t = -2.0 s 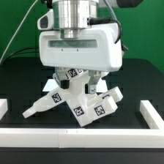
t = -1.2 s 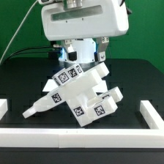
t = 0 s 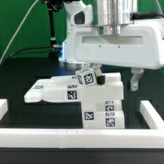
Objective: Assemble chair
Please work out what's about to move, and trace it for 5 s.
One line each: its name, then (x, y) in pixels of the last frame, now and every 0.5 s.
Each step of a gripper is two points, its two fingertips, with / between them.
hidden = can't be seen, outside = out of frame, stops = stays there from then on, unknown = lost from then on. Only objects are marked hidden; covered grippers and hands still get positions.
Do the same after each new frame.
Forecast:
white tagged cube nut: (86, 77) (86, 79) (86, 79) (86, 79) (86, 79) (86, 79) (86, 79) (86, 79) (86, 79) (86, 80) (88, 82)
gripper: (103, 85)/(130, 89) (106, 89)/(135, 94) (101, 81)/(129, 84) (84, 55)/(117, 53) (52, 49)/(86, 43) (64, 55)/(96, 52) (75, 66)/(104, 63) (81, 73)/(107, 69) (71, 83)/(99, 81) (79, 83)/(92, 82) (82, 85)/(95, 86)

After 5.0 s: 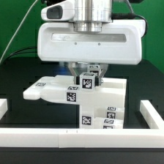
white chair assembly: (83, 99) (90, 101) (99, 101) (110, 102) (114, 102) (111, 101) (111, 101) (113, 101) (114, 101) stops
white tagged cube nut: (88, 82) (95, 83) (106, 85) (119, 85) (122, 85) (118, 85) (118, 85) (122, 85) (123, 86) stops
gripper: (82, 85)/(95, 86) (89, 85)/(99, 87) (103, 86)/(107, 88) (123, 86)/(122, 89) (124, 87)/(121, 90) (118, 85)/(131, 93) (114, 86)/(137, 92) (127, 88)/(157, 93) (119, 80)/(151, 84) (111, 74)/(144, 77) (108, 86)/(142, 88)

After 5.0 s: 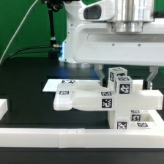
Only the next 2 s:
gripper: (108, 86)/(142, 88) (113, 87)/(137, 89) (117, 86)/(129, 89) (121, 86)/(125, 90) (123, 86)/(122, 90)

